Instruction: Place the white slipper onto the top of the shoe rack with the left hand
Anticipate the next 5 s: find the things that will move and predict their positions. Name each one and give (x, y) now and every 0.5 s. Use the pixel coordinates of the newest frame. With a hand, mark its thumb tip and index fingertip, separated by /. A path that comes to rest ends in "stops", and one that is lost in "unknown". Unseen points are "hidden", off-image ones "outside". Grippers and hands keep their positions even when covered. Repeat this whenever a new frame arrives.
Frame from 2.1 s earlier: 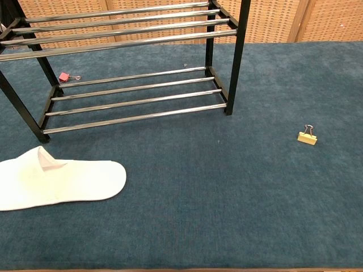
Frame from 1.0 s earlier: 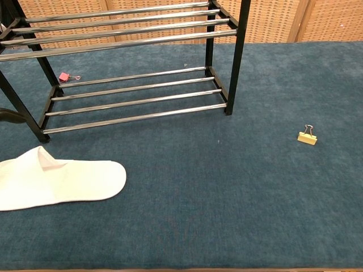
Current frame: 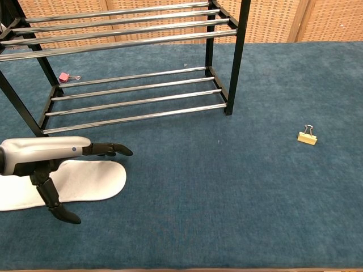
white slipper: (48, 181) (47, 184) (47, 192) (41, 201) (41, 201) (38, 202) (31, 205) (12, 201) (1, 192) stops
left robot hand: (81, 222)/(133, 154) (71, 247)/(133, 173) (47, 271)/(127, 197) (20, 271)/(110, 222) (0, 271)/(80, 232) (7, 271)/(101, 222) (11, 271)/(106, 258) (0, 271)/(66, 271) (0, 271)/(33, 248) outside outside

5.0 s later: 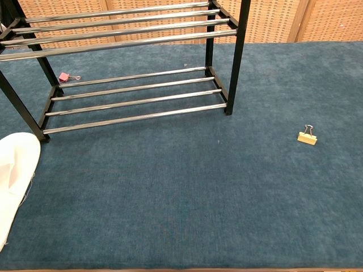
white slipper: (1, 192) (1, 192) (1, 192) (1, 192) (5, 188) (15, 180) (34, 163) (57, 140) (78, 83) (77, 63) (79, 51)
left robot hand: outside (0, 196)/(1, 120) (7, 188)/(11, 127) (3, 175)/(9, 144) (4, 165)/(12, 153) (9, 165)/(24, 149) (32, 148)/(51, 129) (64, 117)/(83, 96) (101, 48)/(115, 28) (105, 28)/(114, 12) (104, 21)/(111, 9)

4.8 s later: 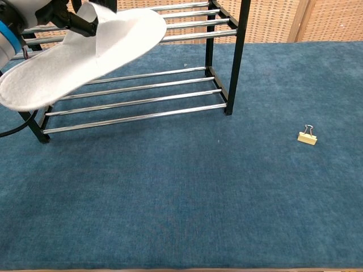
white slipper: (81, 57) (77, 41) (69, 31) (69, 28) (72, 29) stops
left robot hand: (107, 25)/(115, 12) (100, 16)/(105, 5) (90, 7)/(96, 1) (87, 5)/(92, 0) (78, 5)/(91, 0) (79, 6)/(90, 0) (79, 14)/(89, 0) (91, 15)/(99, 0) (119, 27)/(125, 4) (133, 47)/(151, 15) (66, 105)/(111, 45)

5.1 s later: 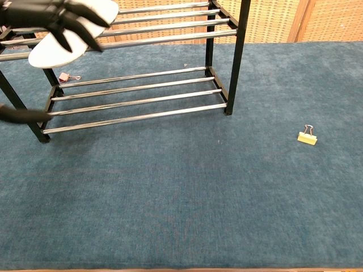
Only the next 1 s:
robot's left hand: (82, 100) outside outside

